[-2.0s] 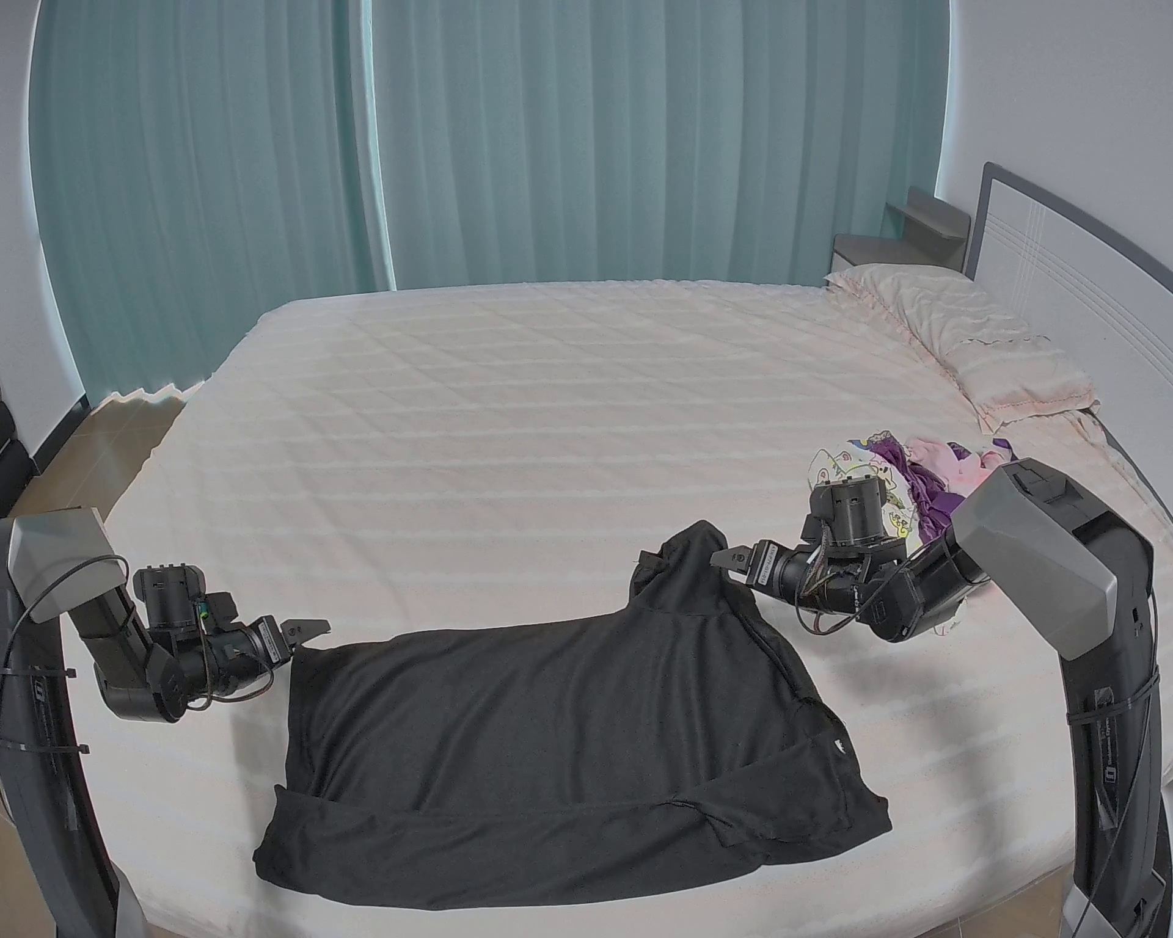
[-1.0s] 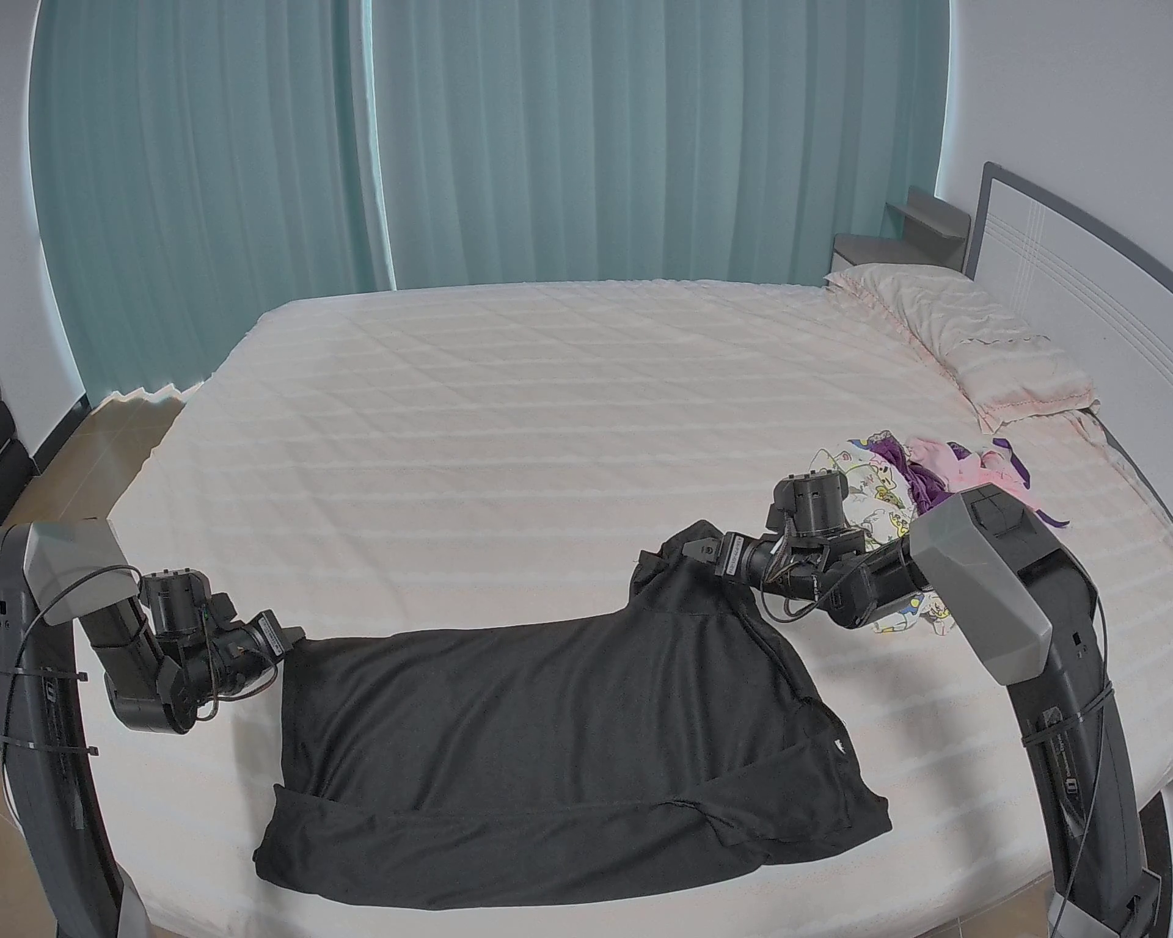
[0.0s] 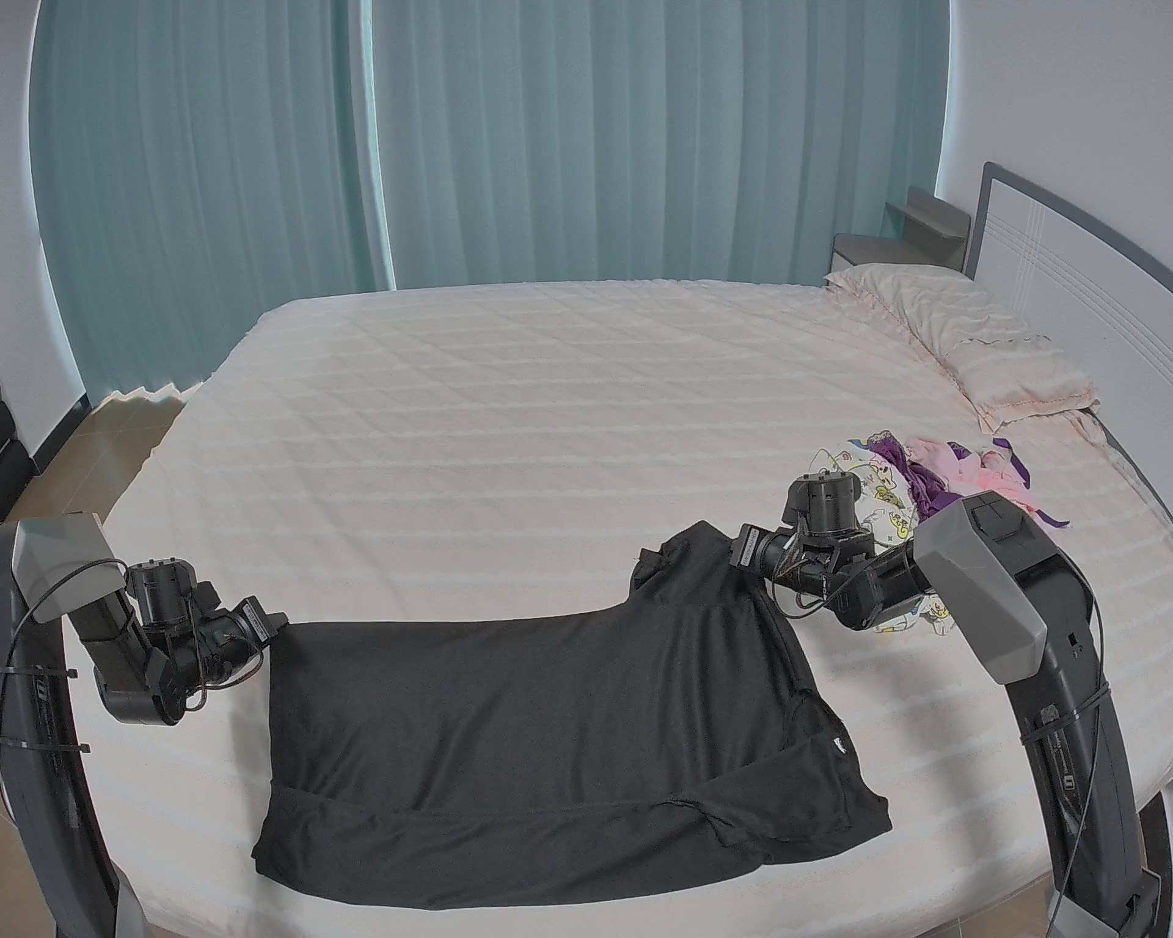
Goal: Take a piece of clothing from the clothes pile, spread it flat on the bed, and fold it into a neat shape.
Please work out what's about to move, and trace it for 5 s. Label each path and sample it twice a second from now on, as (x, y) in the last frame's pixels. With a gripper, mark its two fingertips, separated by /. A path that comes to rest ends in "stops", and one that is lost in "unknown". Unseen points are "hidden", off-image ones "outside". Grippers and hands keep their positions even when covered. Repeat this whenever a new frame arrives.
black T-shirt: (574, 735) (573, 728) (571, 725) (570, 723) (571, 723) (571, 731) (570, 746) (572, 773) stops
robot's left gripper: (282, 619)/(284, 617) (275, 610)/(277, 608) (265, 601)/(267, 599) (263, 599)/(265, 597) (260, 590)/(262, 588) (258, 602)/(260, 600) (253, 637)/(256, 636) (258, 694)/(261, 693) (268, 745)/(271, 745) (249, 776)/(301, 775) (226, 772)/(274, 754)
robot's right gripper: (738, 544)/(741, 545) (756, 529)/(759, 530) (748, 531)/(752, 531) (759, 537)/(762, 538) (767, 532)/(770, 533) (782, 546)/(784, 548) (793, 575)/(796, 576) (807, 626)/(810, 627) (809, 674)/(812, 675) (791, 712)/(833, 711) (797, 674)/(847, 684)

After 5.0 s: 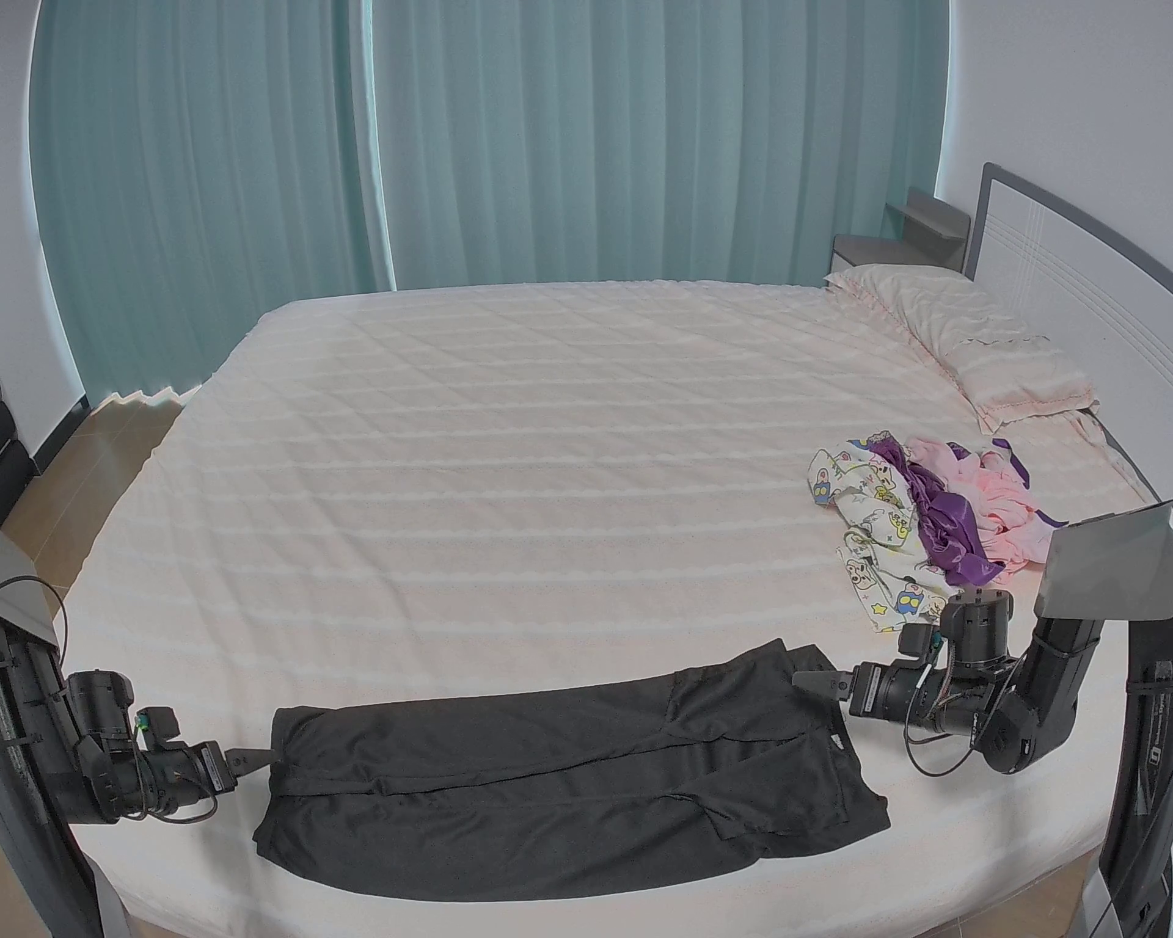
robot's left gripper: (226, 772)/(274, 754) (254, 741)/(281, 689) (255, 737)/(283, 687) (256, 741)/(284, 691) stops
robot's right gripper: (797, 674)/(847, 684) (760, 665)/(809, 679) (784, 700)/(788, 701) (801, 713)/(805, 714) (786, 682)/(835, 693) (767, 658)/(816, 673) (779, 664)/(784, 666) (782, 633)/(785, 634) (776, 651)/(790, 655) (757, 612)/(810, 629) (657, 659)/(724, 655)

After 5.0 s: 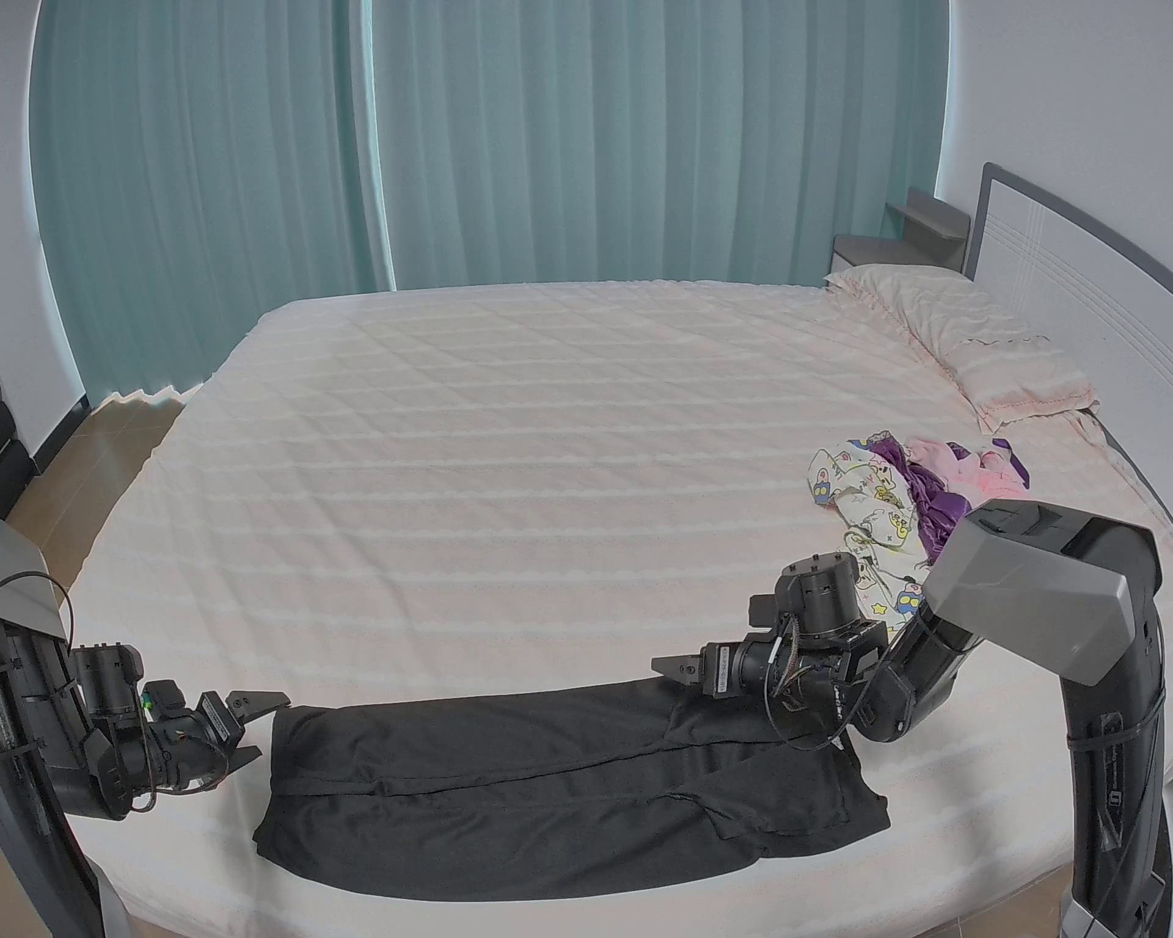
robot's right gripper: (657, 659)/(724, 655) (672, 670)/(696, 666) (672, 654)/(676, 654) (666, 645)/(671, 644) (643, 678)/(712, 662) (670, 673)/(674, 672) (654, 664)/(659, 662) (641, 627)/(710, 622) (714, 622)/(777, 635) (742, 651)/(750, 652) (763, 645)/(766, 646)

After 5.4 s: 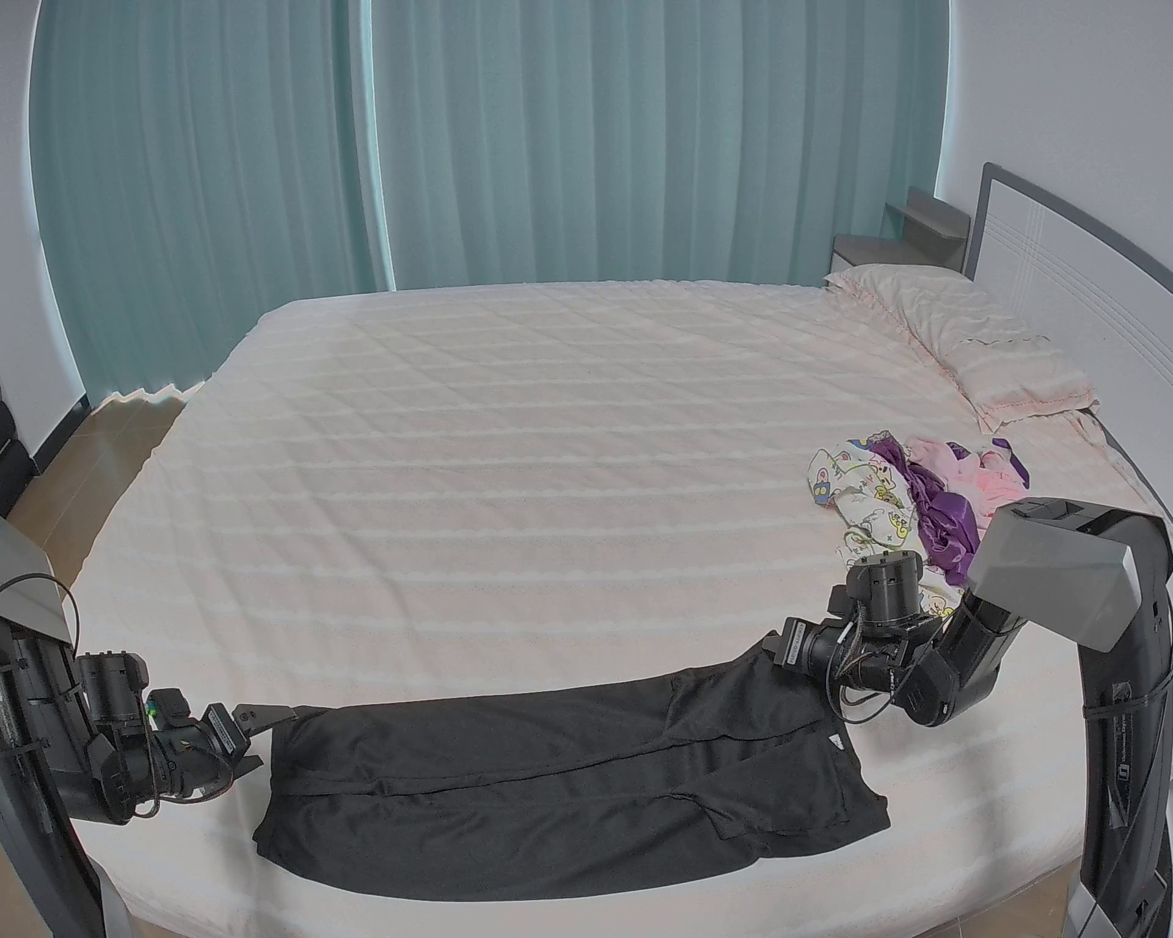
black T-shirt: (572, 777) (572, 771) (571, 749) (570, 721) stops
robot's left gripper: (259, 759)/(291, 713) (259, 758)/(291, 713) (260, 768)/(293, 724) (257, 777)/(295, 735) (257, 776)/(295, 733) (257, 776)/(295, 733) (257, 775)/(295, 733) (256, 777)/(295, 737) (265, 786)/(317, 759) (279, 790)/(284, 788) (270, 815)/(273, 814)
robot's right gripper: (768, 640)/(772, 642) (771, 605)/(829, 633) (802, 643)/(848, 698) (793, 690)/(841, 740) (784, 705)/(835, 748) (822, 741)/(826, 743) (833, 739)/(836, 741) (812, 743)/(867, 769) (835, 722)/(896, 751) stops

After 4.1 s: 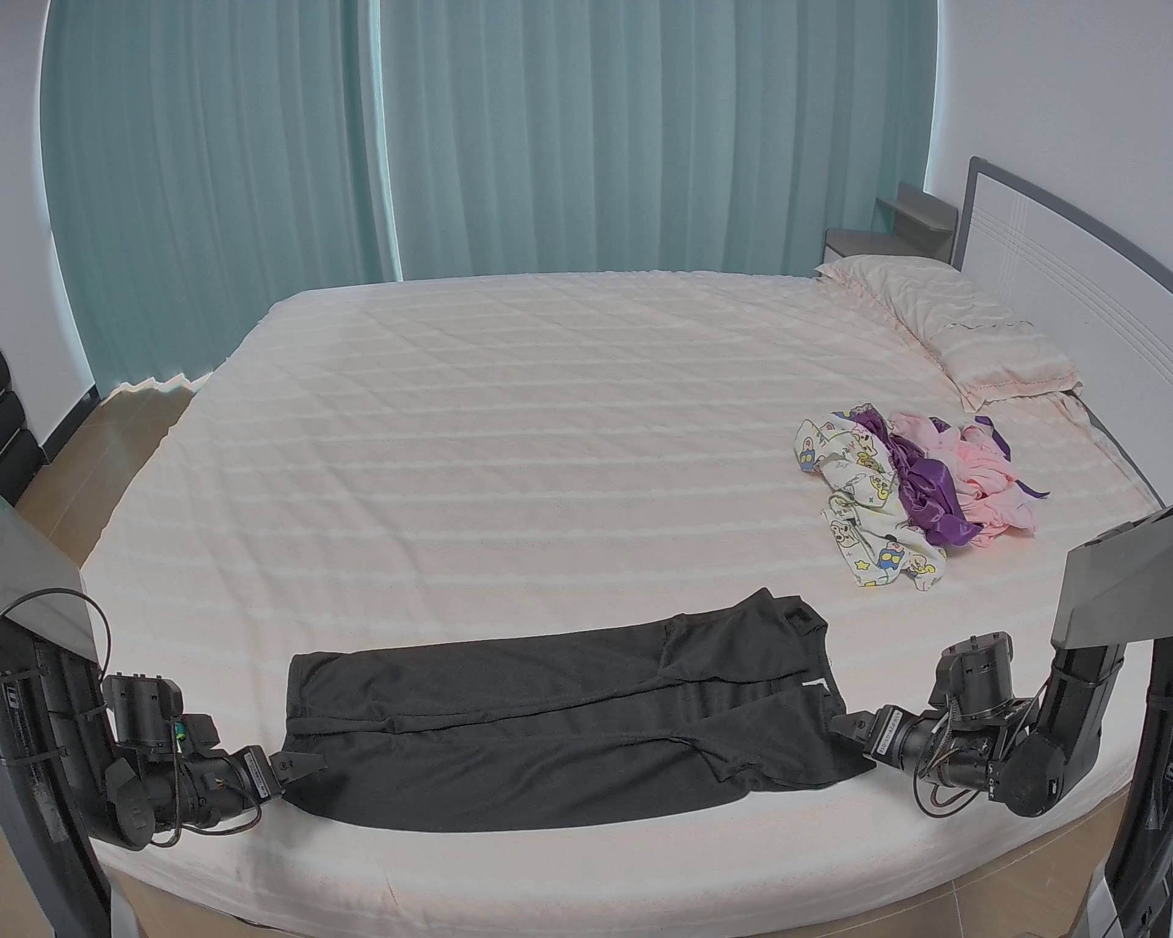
robot's left gripper: (267, 788)/(321, 763) (277, 796)/(280, 794) (271, 824)/(274, 823) (248, 833)/(294, 824) (219, 761)/(271, 729) (269, 668)/(316, 626) (290, 683)/(342, 646) (277, 698)/(331, 668) (300, 671)/(303, 670) (270, 672)/(303, 649) (281, 680)/(325, 646)
robot's right gripper: (836, 721)/(896, 750) (836, 726)/(898, 752) (835, 729)/(897, 754) (833, 731)/(896, 756) (830, 734)/(893, 758) (821, 731)/(884, 755) (818, 741)/(881, 763) stops

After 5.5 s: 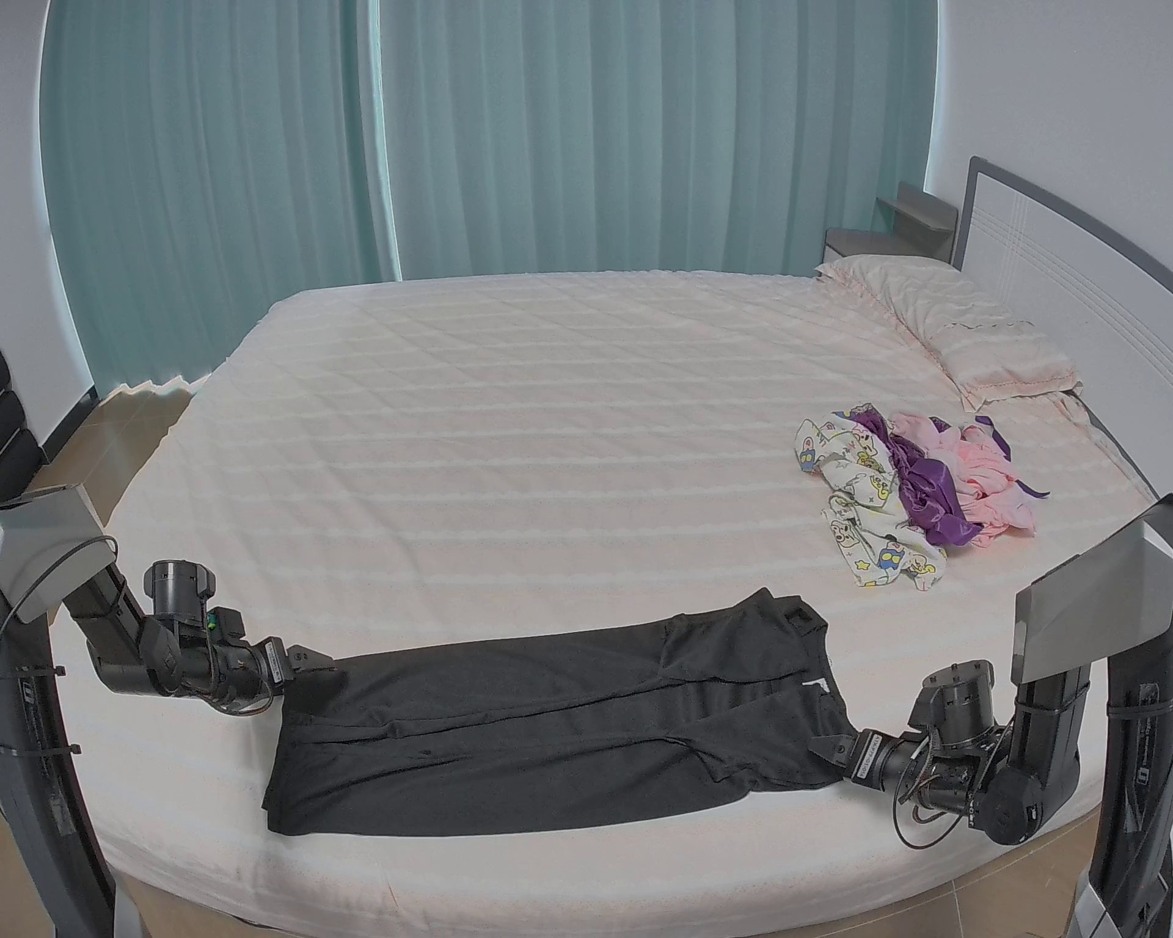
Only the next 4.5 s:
black T-shirt: (566, 722) (565, 720) (563, 716) (565, 718) (565, 718) (565, 718) (565, 718) (565, 718) (561, 718) (541, 724)
robot's left gripper: (281, 690)/(331, 665) (298, 668)/(301, 666) (293, 645)/(297, 642) (269, 672)/(315, 634) (270, 689)/(319, 663) (278, 702)/(332, 690) (290, 710)/(343, 703) (313, 709)/(321, 708) (294, 697)/(298, 697) (250, 682)/(254, 681)

